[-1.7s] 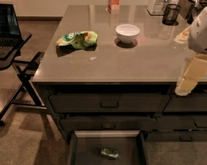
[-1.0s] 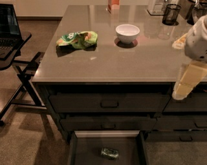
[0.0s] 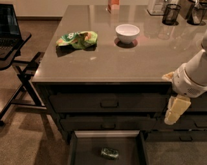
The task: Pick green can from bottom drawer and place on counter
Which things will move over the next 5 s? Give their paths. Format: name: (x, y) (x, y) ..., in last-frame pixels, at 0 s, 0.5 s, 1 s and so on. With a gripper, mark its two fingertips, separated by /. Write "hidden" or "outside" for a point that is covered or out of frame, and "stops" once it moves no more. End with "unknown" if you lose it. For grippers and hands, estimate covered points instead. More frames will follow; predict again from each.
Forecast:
robot gripper: (163, 77)/(169, 122) (157, 95)/(163, 139) (151, 112)/(158, 156) (147, 112)/(150, 153) (146, 112)/(149, 152) (143, 115)/(142, 153) (139, 123)/(137, 157) (136, 130)/(135, 162) (133, 132)/(131, 162) (128, 134)/(126, 163) (125, 137)/(123, 164)

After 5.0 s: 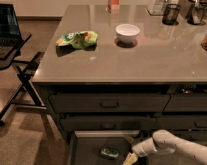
robot gripper: (125, 137)/(123, 164) (125, 137)/(122, 164) (125, 137)/(121, 164) (123, 137)/(118, 164) (120, 138)/(116, 164) (117, 140)/(115, 164) (116, 141)/(114, 164) (115, 142)/(113, 164) (114, 146)/(111, 162) (113, 148)/(111, 160) (114, 149)/(113, 161)

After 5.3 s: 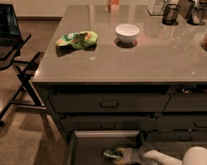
green can: (113, 154) (119, 157) (127, 158) (133, 155) (140, 149) (144, 147) (145, 147) (146, 140) (147, 132) (148, 124) (146, 108)
robot gripper: (116, 150)/(114, 162) (122, 152)/(119, 164) (130, 153)/(127, 164) (137, 149)/(133, 163) (144, 143)/(141, 159) (148, 141)/(145, 157) (149, 139)/(147, 156) (149, 131)/(149, 150) (149, 122)/(151, 143) (150, 114)/(152, 134) (148, 97)/(151, 117)

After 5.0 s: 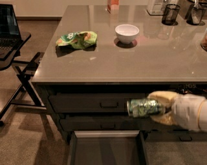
green can: (146, 108) (140, 82) (130, 62) (123, 58) (121, 56) (118, 53) (115, 50) (114, 50) (114, 51) stops
robot gripper: (148, 97)/(151, 117) (142, 69)/(145, 91) (133, 50)/(135, 73) (126, 47)/(128, 69) (124, 46)/(125, 67) (121, 43)/(123, 64) (118, 40)/(120, 60) (118, 41)/(119, 61) (117, 41)/(119, 61) (117, 42)/(118, 62) (117, 43)/(118, 62)

